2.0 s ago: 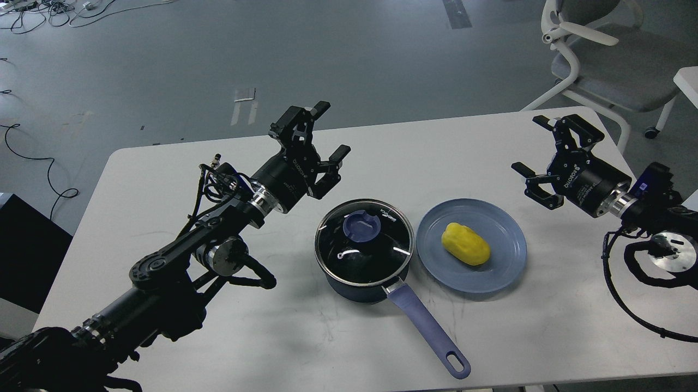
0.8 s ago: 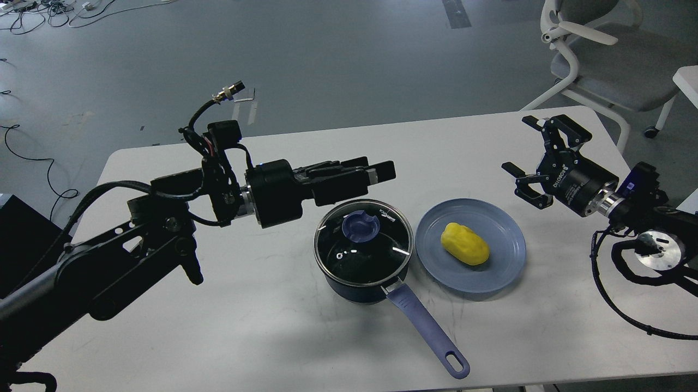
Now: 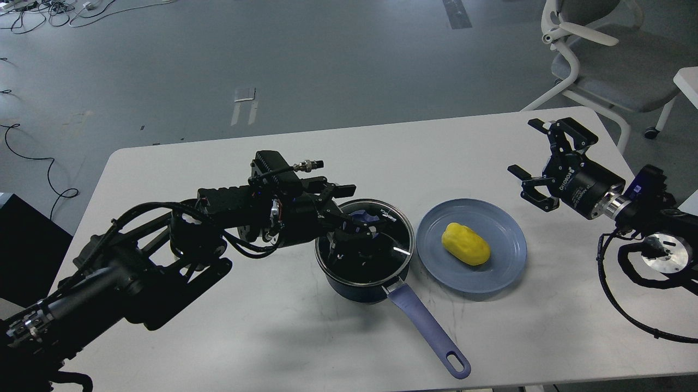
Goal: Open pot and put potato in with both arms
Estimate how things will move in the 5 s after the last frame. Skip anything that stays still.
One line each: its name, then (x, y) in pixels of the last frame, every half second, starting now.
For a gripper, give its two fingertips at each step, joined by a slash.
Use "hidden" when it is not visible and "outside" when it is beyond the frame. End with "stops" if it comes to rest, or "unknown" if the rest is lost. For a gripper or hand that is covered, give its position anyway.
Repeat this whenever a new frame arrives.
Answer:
glass pot lid with blue knob: (364, 241) (364, 241) (363, 239) (361, 238) (315, 205) (263, 221) (241, 240) (233, 251) (230, 255) stops
robot's left gripper: (389, 230)/(362, 197) (393, 238)/(366, 206) (388, 244)/(362, 215) (380, 236)/(369, 224) (338, 195)/(326, 184) (271, 214)/(259, 206) (257, 229)/(243, 224) (246, 242)/(228, 236) (249, 247)/(218, 238) (232, 105)/(223, 129) (249, 52)/(250, 88)
robot's right gripper: (529, 122)/(509, 165) (530, 126)/(509, 168) (530, 126)/(509, 169) (530, 127)/(510, 169) (535, 126)/(514, 169) (537, 127)/(517, 170) (537, 130)/(517, 173) (538, 131)/(518, 174) (540, 130)/(520, 173) (543, 108)/(536, 151) (507, 168)/(538, 164)

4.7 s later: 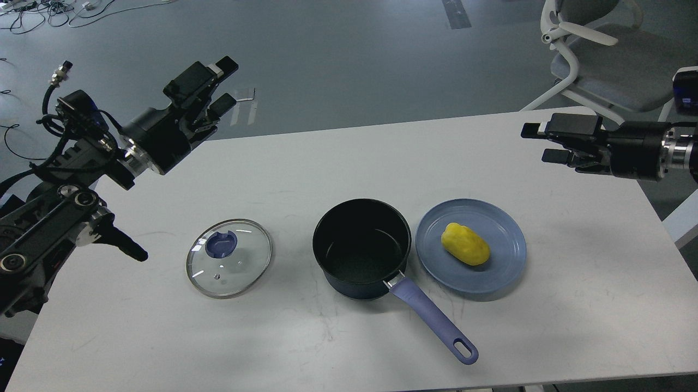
yellow potato: (466, 244) (466, 244) (466, 244) (465, 244) (459, 239) (443, 222) (425, 206) (387, 214) (367, 224) (356, 239) (347, 261)
robot's left gripper: (237, 58)/(237, 93) (254, 53)/(256, 89) (258, 48)/(260, 84) (262, 48)/(265, 84) (261, 48)/(263, 84) (258, 45)/(261, 81) (258, 44)/(261, 81) (259, 45)/(262, 81) (256, 42)/(260, 79) stops
robot's right gripper: (519, 137)/(540, 158) (482, 203)/(512, 185) (471, 238)/(497, 210) (458, 262)/(480, 233) (449, 267)/(469, 237) (462, 259)/(465, 254) (421, 219)/(423, 214) (364, 233)/(367, 228) (363, 245)/(374, 233) (356, 245)/(381, 219) (344, 215)/(372, 189)

